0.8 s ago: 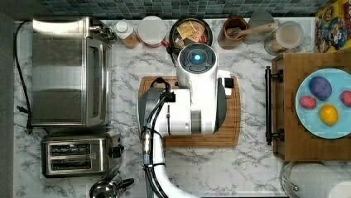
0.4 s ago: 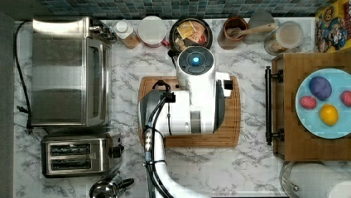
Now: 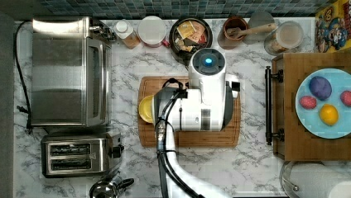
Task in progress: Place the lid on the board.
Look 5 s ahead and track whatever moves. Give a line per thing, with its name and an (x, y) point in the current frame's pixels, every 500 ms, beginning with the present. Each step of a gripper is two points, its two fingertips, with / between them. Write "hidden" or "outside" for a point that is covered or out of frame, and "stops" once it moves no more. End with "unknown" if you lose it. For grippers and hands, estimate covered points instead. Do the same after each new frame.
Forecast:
round wooden lid: hidden hidden (228, 102) hidden hidden hidden hidden (212, 102) stops
gripper: (208, 107)/(200, 98) (225, 115)/(219, 105) (238, 122)/(233, 112) (235, 116)/(230, 106) (232, 111)/(227, 101) (229, 113)/(223, 103) (231, 116)/(221, 96) (230, 114)/(220, 94) (228, 110)/(217, 90) (232, 109)/(222, 89) (231, 107)/(221, 86)

